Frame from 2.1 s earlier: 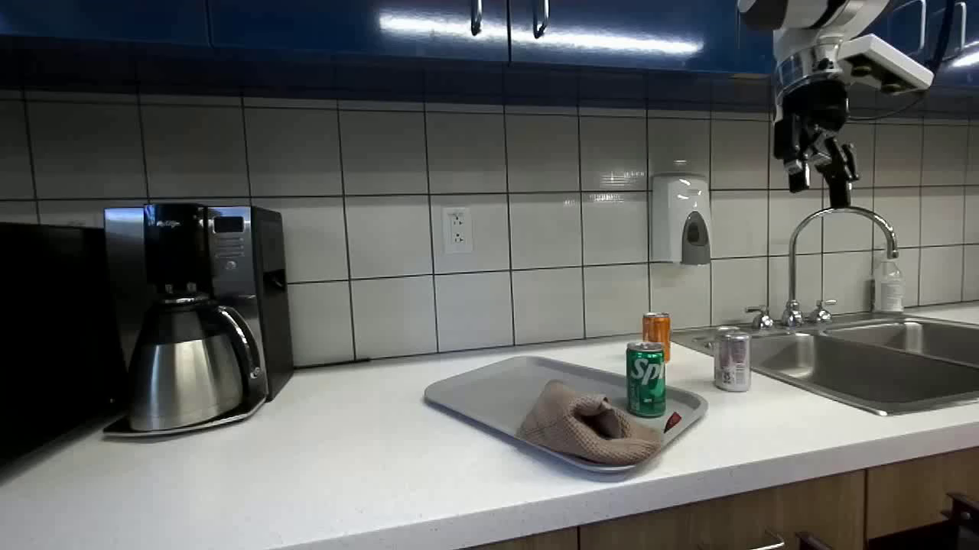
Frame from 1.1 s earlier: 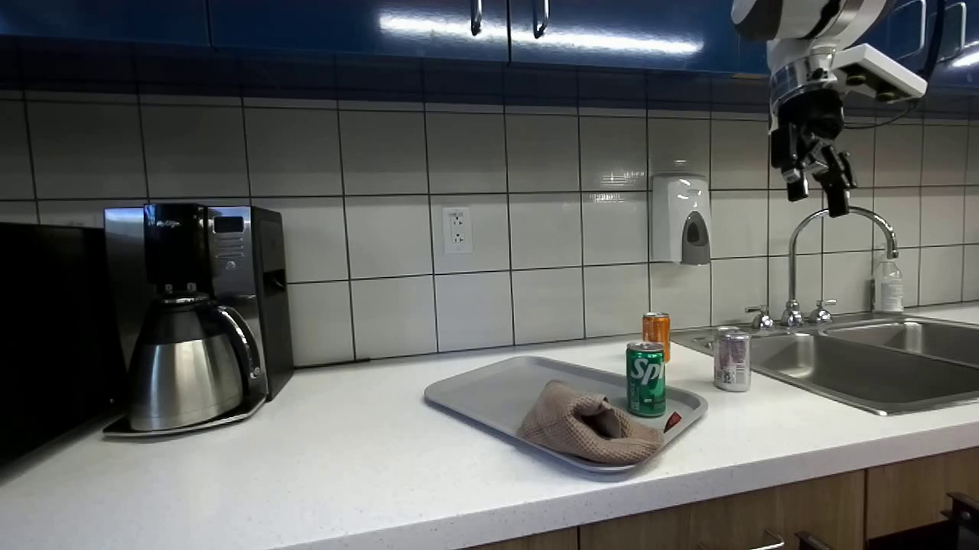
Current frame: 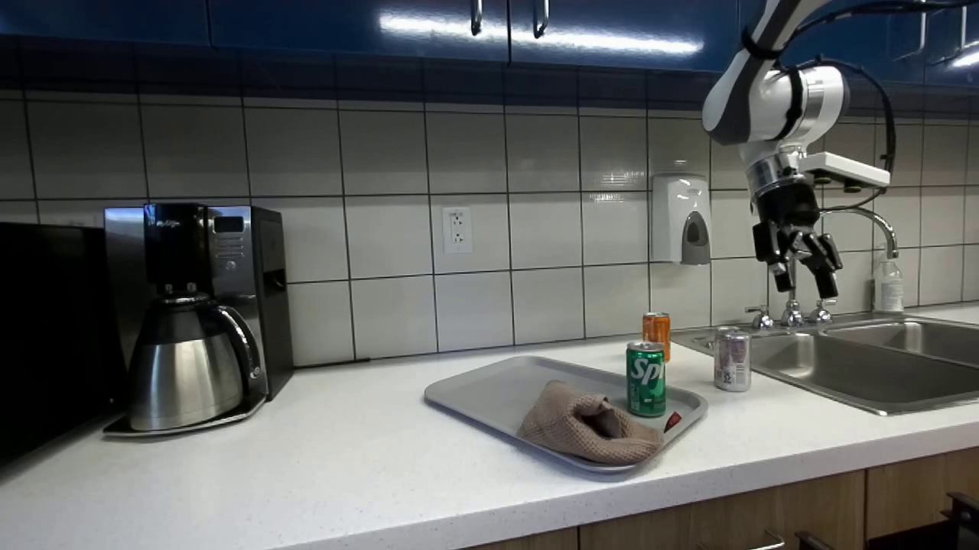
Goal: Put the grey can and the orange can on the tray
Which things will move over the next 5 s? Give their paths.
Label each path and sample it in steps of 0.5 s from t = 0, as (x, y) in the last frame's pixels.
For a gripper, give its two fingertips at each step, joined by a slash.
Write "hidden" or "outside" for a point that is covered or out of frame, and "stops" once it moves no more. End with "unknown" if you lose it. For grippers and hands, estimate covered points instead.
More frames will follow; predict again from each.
gripper: (828, 297)/(792, 290) (800, 304)/(768, 303) (767, 318)/(735, 318) (745, 323)/(714, 325) (738, 330)/(708, 333) (745, 340)/(715, 343) (751, 347)/(720, 351) (754, 348)/(725, 353) (756, 348)/(727, 354) stops

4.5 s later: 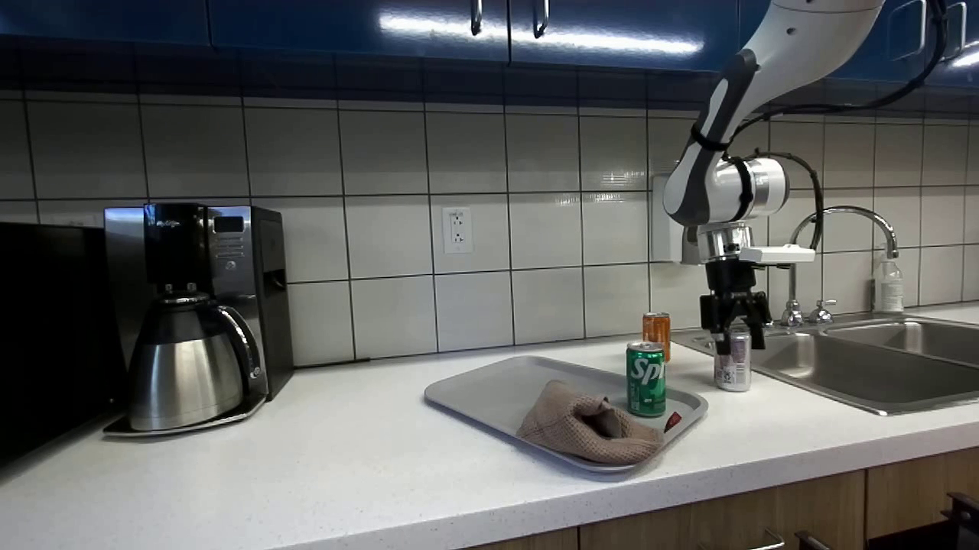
grey can: (733, 359) (733, 359) (733, 359) (733, 359) (733, 359) (733, 359) (733, 359) (733, 359) (731, 357) (718, 340) (688, 329)
gripper: (756, 349)/(728, 354) (758, 355)/(729, 358) (759, 355)/(729, 358) (755, 352)/(727, 358) (752, 355)/(725, 362) (747, 355)/(720, 362) (749, 355)/(721, 363) (745, 358)/(726, 364) (746, 356)/(728, 362) (729, 338)/(713, 345) (701, 326)/(685, 333)

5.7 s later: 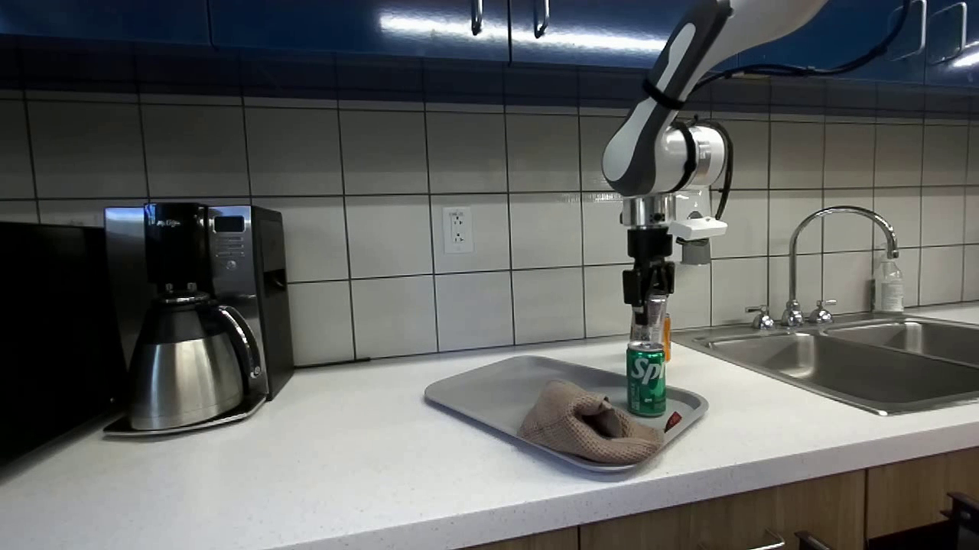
grey can: (649, 319) (617, 326) (594, 337) (580, 348) (575, 355) (570, 362) stops
gripper: (657, 318)/(643, 325) (625, 323)/(612, 330) (602, 334)/(591, 341) (584, 348)/(570, 354) (574, 359)/(558, 365) (576, 362)/(562, 372) (580, 362)/(564, 375) (582, 350)/(562, 365) (572, 324)/(550, 336) (572, 300)/(548, 311) (599, 299)/(571, 307)

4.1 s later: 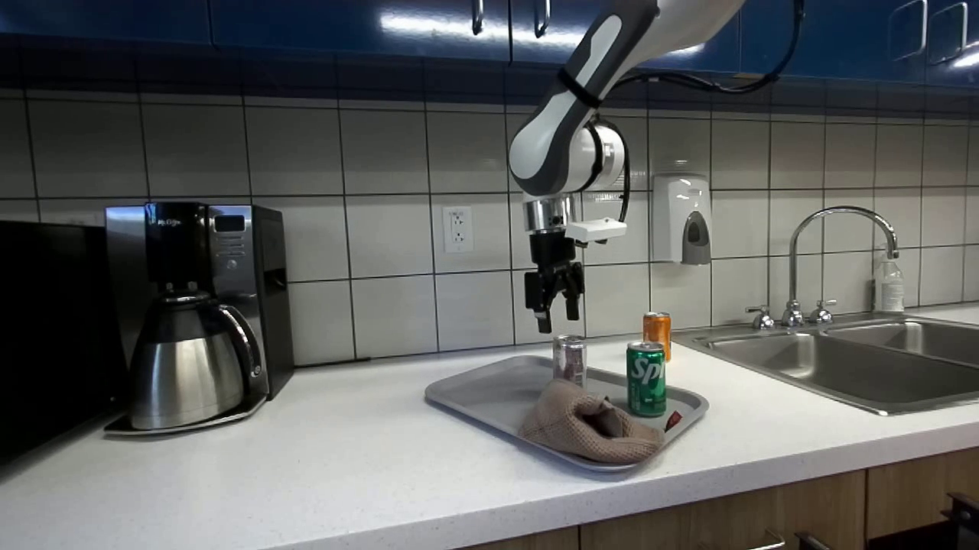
gripper: (571, 319)/(548, 332) (574, 299)/(549, 309) (604, 299)/(576, 307) (641, 296)/(613, 303) (673, 294)/(643, 300) (679, 295)/(648, 300) (670, 294)/(641, 299) (669, 294)/(642, 298) (667, 306)/(641, 310) (666, 316)/(639, 320) (666, 323)/(640, 328)

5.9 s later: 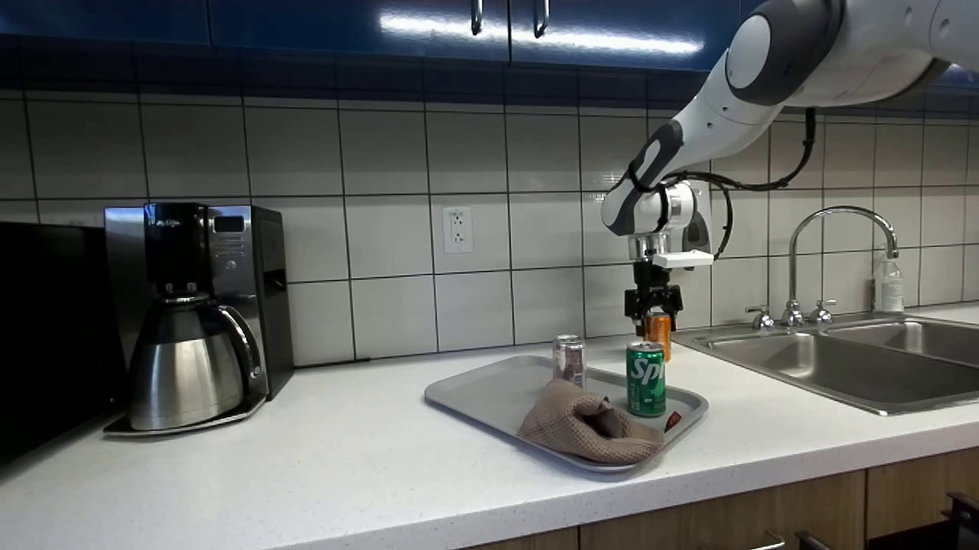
orange can: (656, 338) (656, 338) (656, 338) (656, 338) (656, 338) (646, 333) (631, 328) (617, 322) (603, 316) (580, 320) (560, 329)
gripper: (670, 331)/(644, 336) (671, 331)/(645, 337) (671, 332)/(645, 337) (670, 336)/(644, 341) (665, 339)/(647, 343) (656, 336)/(639, 341) (639, 325)/(622, 330) (627, 315)/(610, 321) (613, 316)/(597, 321) (586, 321)/(571, 328) (565, 328)/(551, 335)

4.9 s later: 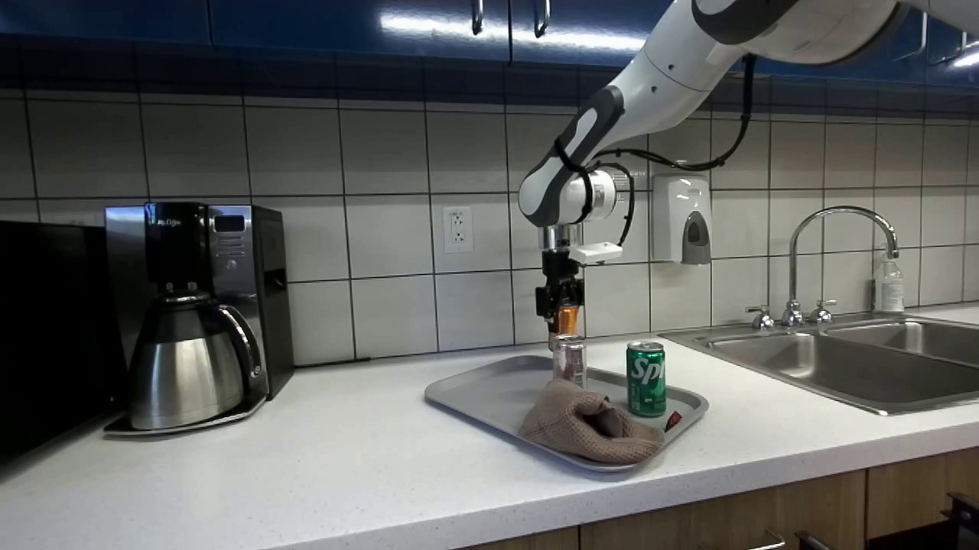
orange can: (563, 327) (550, 335) (546, 342) (545, 349) stops
gripper: (570, 327)/(555, 334) (557, 331)/(542, 338) (554, 344)/(539, 351) (556, 339)/(536, 349) (558, 328)/(537, 338) (561, 323)/(540, 333) (564, 320)/(542, 331) (575, 318)/(551, 330) (598, 309)/(573, 321) (619, 305)/(592, 317) (637, 307)/(607, 318)

